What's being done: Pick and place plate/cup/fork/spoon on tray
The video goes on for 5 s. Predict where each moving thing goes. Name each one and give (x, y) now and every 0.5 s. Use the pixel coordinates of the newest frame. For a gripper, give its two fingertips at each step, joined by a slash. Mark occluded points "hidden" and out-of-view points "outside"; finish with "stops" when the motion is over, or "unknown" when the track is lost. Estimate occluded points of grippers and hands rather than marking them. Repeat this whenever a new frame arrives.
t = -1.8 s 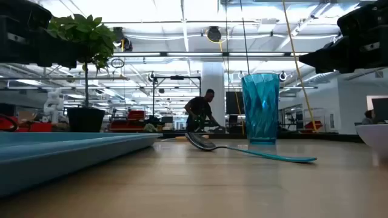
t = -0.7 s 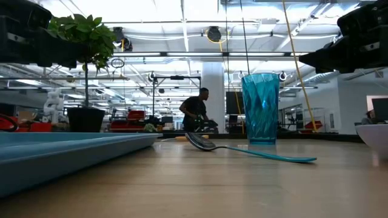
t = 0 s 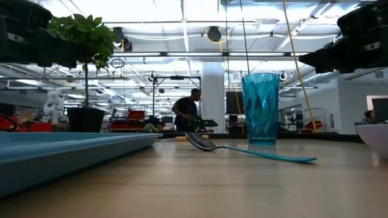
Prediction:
robot's left gripper: (92, 52)/(90, 51) (93, 37)/(91, 36) outside outside outside (209, 12)/(209, 11) (217, 43)/(217, 43) (239, 11)/(240, 12) (251, 54)/(250, 56) (255, 65)/(250, 70) (251, 73)/(248, 76)
robot's right gripper: (301, 69)/(301, 69) (301, 69)/(301, 69) (301, 64)/(301, 64) (298, 29)/(298, 29) (293, 34)/(293, 34) (292, 49)/(292, 49) (295, 60)/(295, 60) (303, 72)/(303, 72) stops

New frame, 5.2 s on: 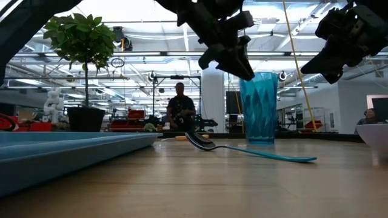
teal faceted plastic cup: (259, 107) (254, 103) (230, 56) (166, 26) (133, 27) (124, 37) (124, 60) (132, 87) (138, 100) stops
robot's left gripper: (253, 78)/(250, 80) (247, 84)/(246, 84) (218, 31)/(218, 31) (159, 1)/(158, 1) outside (107, 9)/(107, 8) (120, 51)/(120, 51) (131, 76)/(130, 76) (139, 77)/(135, 77) (157, 44)/(151, 41) outside
robot's right gripper: (303, 71)/(303, 71) (304, 71)/(304, 71) (303, 72)/(303, 72) (303, 72)/(303, 72) (304, 70)/(304, 70) (308, 68)/(308, 68) (308, 70)/(308, 70) (308, 82)/(308, 82) (316, 86)/(316, 86) (341, 90)/(338, 93) (367, 121)/(356, 127)

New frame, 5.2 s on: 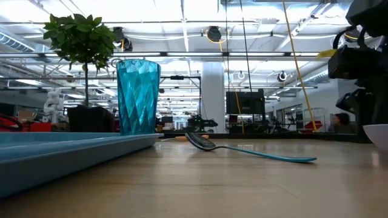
lavender plate: (380, 137) (382, 136) (384, 134) (386, 131) (380, 131) (362, 112) (324, 38) (299, 32) (302, 31) (301, 33) (288, 25)
robot's left gripper: outside outside outside outside outside outside outside outside outside (240, 28)/(231, 28) (235, 23)/(234, 23)
robot's right gripper: (370, 129)/(359, 134) (374, 114)/(363, 123) outside/(386, 135) outside/(382, 118) outside (376, 118)/(375, 118) (298, 63)/(298, 63) (288, 68)/(288, 68) (291, 69)/(291, 69) (291, 69)/(291, 70) (282, 51)/(281, 56)

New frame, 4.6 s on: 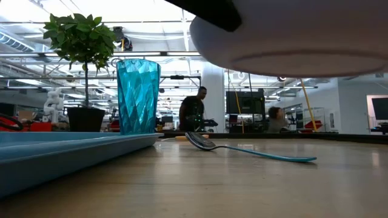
lavender plate: (300, 33) (285, 23) (267, 17) (250, 11) (228, 7) (170, 13) (119, 25) (87, 37) (55, 49) (50, 91) (52, 131)
robot's left gripper: (238, 27)/(234, 27) (233, 19)/(232, 19) outside outside outside outside outside outside outside outside outside
robot's right gripper: (292, 68)/(292, 69) (277, 40)/(275, 48) outside/(252, 7) outside outside outside outside outside outside outside outside

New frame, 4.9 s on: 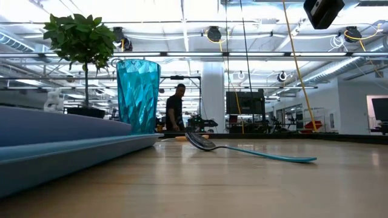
robot's right gripper: outside outside outside outside (237, 27)/(237, 37) (208, 72)/(210, 75) (207, 73)/(209, 74) (199, 98)/(199, 98) (201, 120)/(199, 120) (203, 131)/(200, 130) (200, 130)/(198, 129)

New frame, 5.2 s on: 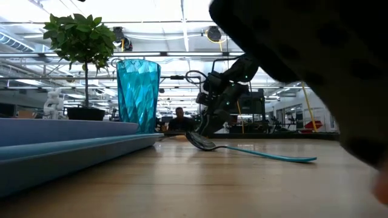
orange-handled fork: (182, 138) (186, 139) (188, 139) (200, 134) (220, 112) (236, 83) (241, 50) (245, 16) hidden hidden hidden
robot's left gripper: outside (93, 3)/outside outside outside outside outside outside outside outside outside outside
robot's right gripper: (203, 135)/(201, 134) (211, 140)/(210, 140) (218, 146)/(217, 145) (224, 134)/(224, 134) (239, 109)/(239, 109) (254, 86)/(254, 86) (255, 52)/(255, 54) (244, 4)/(244, 6) outside outside outside

